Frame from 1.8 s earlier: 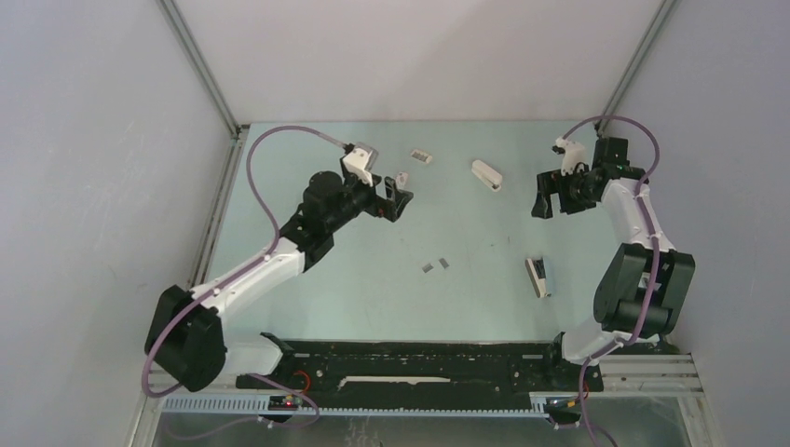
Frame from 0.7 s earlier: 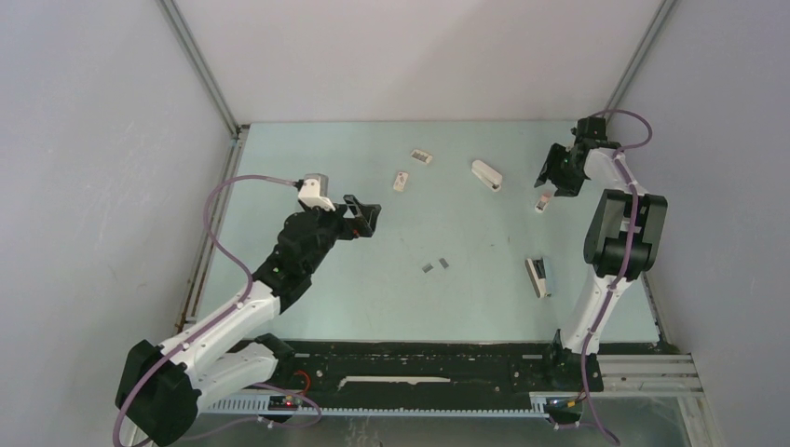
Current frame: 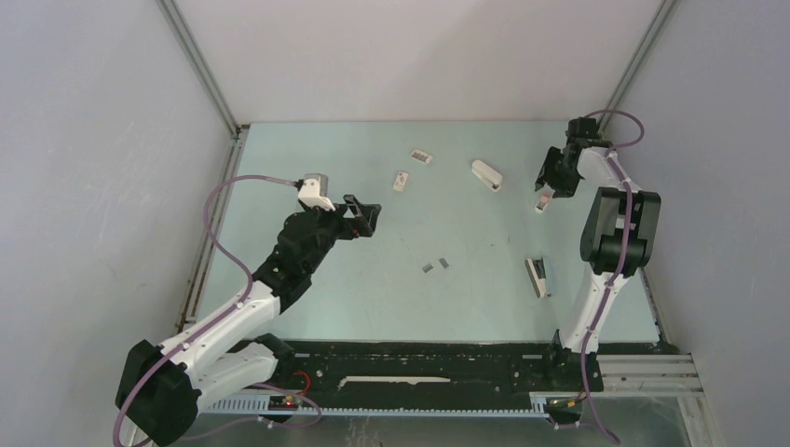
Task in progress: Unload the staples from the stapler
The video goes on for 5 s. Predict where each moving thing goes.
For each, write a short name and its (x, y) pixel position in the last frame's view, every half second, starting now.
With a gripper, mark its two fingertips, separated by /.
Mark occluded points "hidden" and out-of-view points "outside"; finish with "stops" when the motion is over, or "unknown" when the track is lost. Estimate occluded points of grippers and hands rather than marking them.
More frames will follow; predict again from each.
small pink and white stapler: (543, 201) (543, 201) (543, 201) (505, 208) (467, 215) (445, 215) (435, 212) (427, 210) (429, 216) (422, 233) (420, 238)
robot's left gripper: (348, 205)/(378, 205) (348, 206)/(378, 206) (349, 205)/(379, 205) (369, 204)/(394, 209) (410, 219)/(427, 226) (415, 214)/(428, 230) (421, 206)/(427, 221) (425, 212)/(426, 218) (421, 220)/(424, 227) (408, 237)/(411, 244) (410, 239)/(414, 245)
robot's right gripper: (538, 190)/(554, 196) (538, 194)/(552, 199) (544, 198)/(549, 200) (531, 199)/(536, 201) (478, 212)/(481, 213) (455, 199)/(455, 195) (438, 210)/(436, 206) (437, 212)/(435, 208) (441, 218)/(440, 214) (433, 236)/(432, 232) (431, 240)/(431, 236)

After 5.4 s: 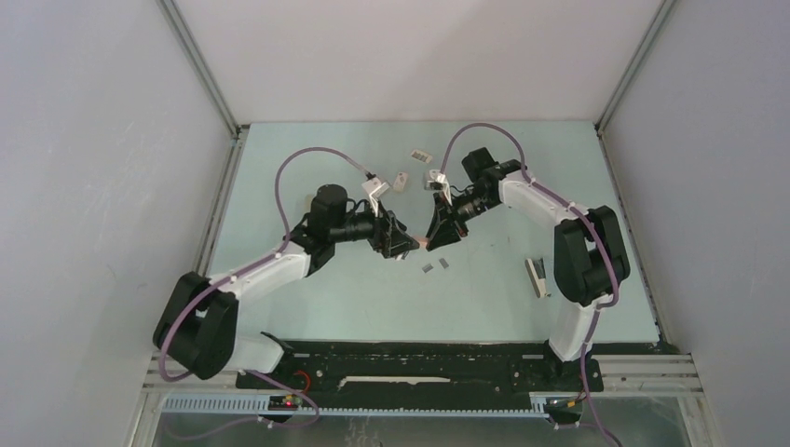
small pink and white stapler: (415, 246) (416, 246) (422, 243) (452, 231) (483, 216) (509, 204) (525, 204) (541, 204) (527, 202) stops
robot's left gripper: (407, 229)/(419, 244) (387, 215)/(406, 235) (365, 208)/(391, 226) (353, 198)/(382, 213) (348, 197)/(378, 209) (349, 195)/(379, 207) (348, 196)/(378, 207) (349, 194)/(379, 206) (350, 194)/(379, 206) (355, 194)/(382, 205) (357, 195)/(384, 204)
robot's right gripper: (426, 246)/(425, 242) (429, 247)/(428, 243) (439, 245)/(438, 241) (464, 234)/(464, 230) (495, 225)/(498, 222) (518, 200)/(522, 197) (527, 191)/(531, 188) (547, 203)/(551, 200) (526, 201)/(530, 198) (523, 204)/(542, 192) (506, 196)/(531, 181)

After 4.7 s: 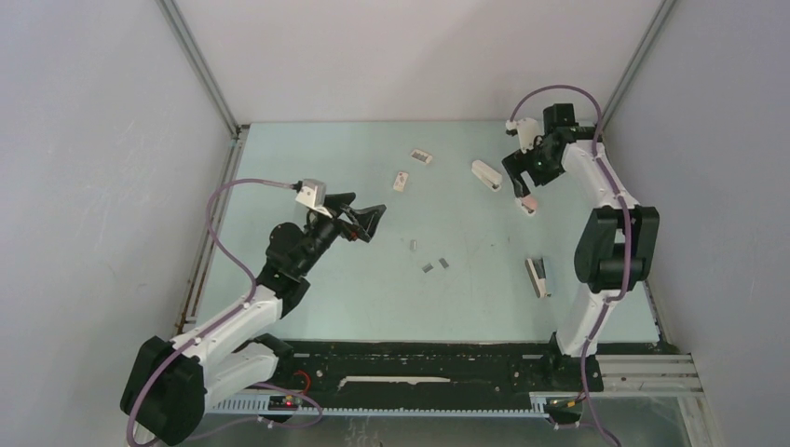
light blue and white stapler: (539, 275) (539, 275) (539, 275) (539, 275) (539, 275) (539, 275) (539, 276) (531, 273) (499, 260) (486, 249) (482, 242)
robot's left gripper: (355, 193)/(383, 204) (356, 194)/(382, 200) (347, 210)/(374, 206) (349, 213)/(375, 207) (357, 215)/(382, 211) (360, 213)/(384, 210) (362, 214)/(386, 211) (367, 211)/(389, 208) (411, 207)/(427, 199) (452, 220)/(471, 208) (467, 231)/(483, 221)
robot's right gripper: (518, 195)/(543, 179) (498, 192)/(522, 181) (486, 207)/(506, 197) (508, 230)/(532, 224) (538, 250)/(558, 248) (541, 260)/(552, 260) (542, 263)/(547, 264) (535, 259)/(537, 259) (505, 248)/(506, 248) (492, 237)/(494, 238) (488, 230)/(489, 231)

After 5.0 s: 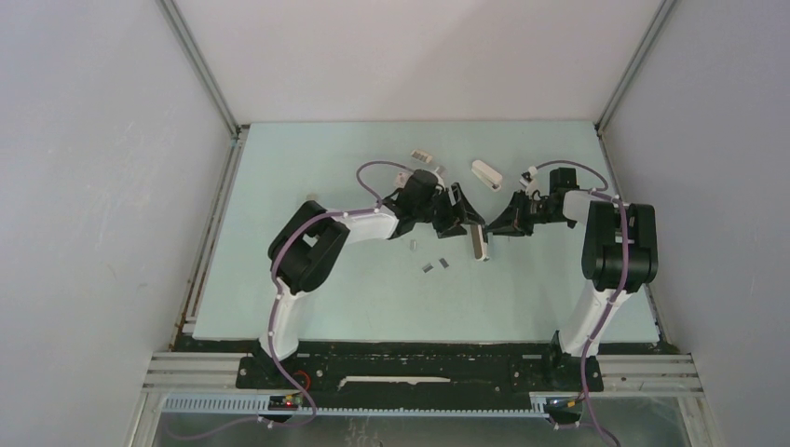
light blue and white stapler: (481, 242) (481, 241) (480, 242) (458, 237) (433, 232) (412, 236) (392, 240) (380, 244) (384, 251) (369, 248) (359, 252)
robot's left gripper: (468, 232)/(484, 222) (476, 234)/(483, 229) (473, 233)/(480, 230) (449, 225)/(455, 222) (425, 219)/(432, 218) (411, 225)/(418, 222) (384, 219)/(390, 213) (373, 231)/(380, 225) (379, 243)/(385, 240) (363, 237)/(370, 237) (351, 242)/(358, 242)
robot's right gripper: (488, 230)/(489, 231) (487, 227)/(488, 228) (481, 224)/(489, 230) (477, 198)/(490, 198) (467, 238)/(465, 212) (444, 251)/(433, 220) (418, 274)/(405, 247) (394, 283)/(387, 259) (428, 225)/(431, 199) (419, 171)/(436, 147) (395, 161)/(412, 137)

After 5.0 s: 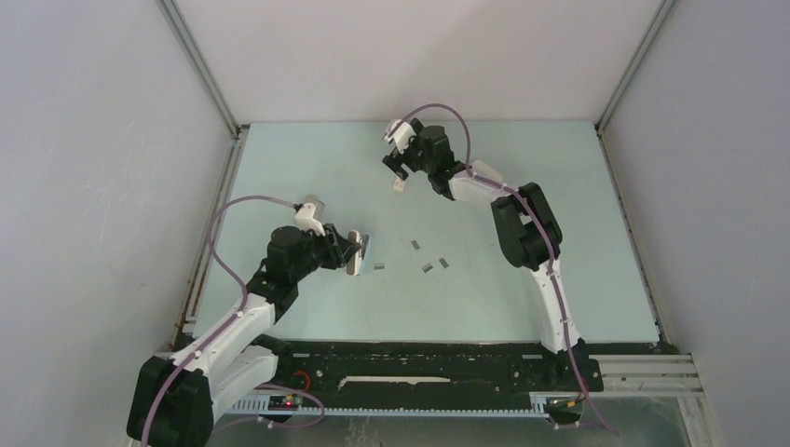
light blue and white stapler: (358, 252) (357, 248) (357, 245) (357, 245) (357, 245) (358, 247) (356, 252) (347, 254) (333, 245) (311, 260) (300, 251)
robot's left gripper: (350, 243)/(358, 244) (348, 235)/(355, 237) (348, 235)/(355, 236) (348, 234)/(356, 236) (348, 234)/(356, 236) (350, 236)/(357, 237) (353, 253)/(360, 253) (341, 246)/(349, 244) (325, 235)/(333, 232) (294, 256)/(302, 250) (291, 241)/(297, 235)
robot's right gripper: (394, 161)/(411, 137) (394, 164)/(410, 140) (393, 163)/(410, 139) (395, 164)/(411, 141) (395, 166)/(412, 142) (396, 172)/(412, 149) (412, 169)/(431, 147) (419, 186)/(437, 165) (420, 190)/(438, 168) (424, 212)/(440, 194) (435, 218)/(452, 199)

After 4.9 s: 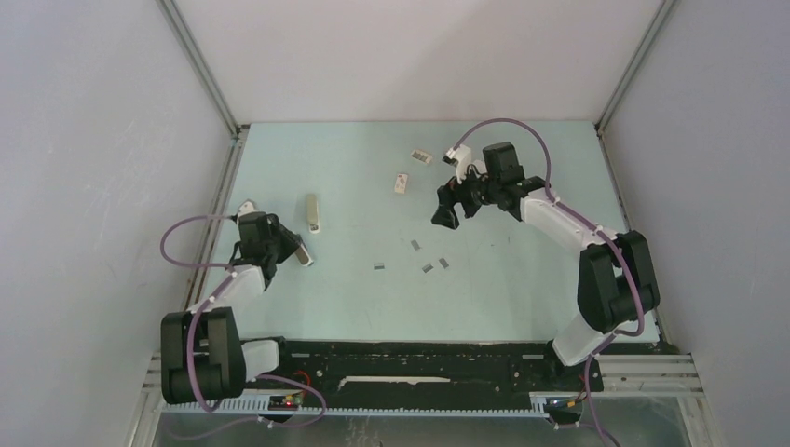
robot's left gripper: (290, 244)/(297, 238) (283, 244)/(290, 234) (262, 265)/(277, 243) (299, 230)/(317, 215) (350, 199)/(373, 190) (340, 184)/(366, 177) (302, 203)/(331, 193) (305, 208)/(333, 196) (308, 204)/(336, 192) stops
robot's right gripper: (433, 220)/(450, 201) (437, 219)/(454, 201) (443, 215)/(459, 198) (452, 219)/(464, 201) (464, 217)/(476, 203) (454, 164)/(472, 161) (429, 158)/(441, 165) (432, 152)/(438, 159) (431, 156)/(435, 163) stops

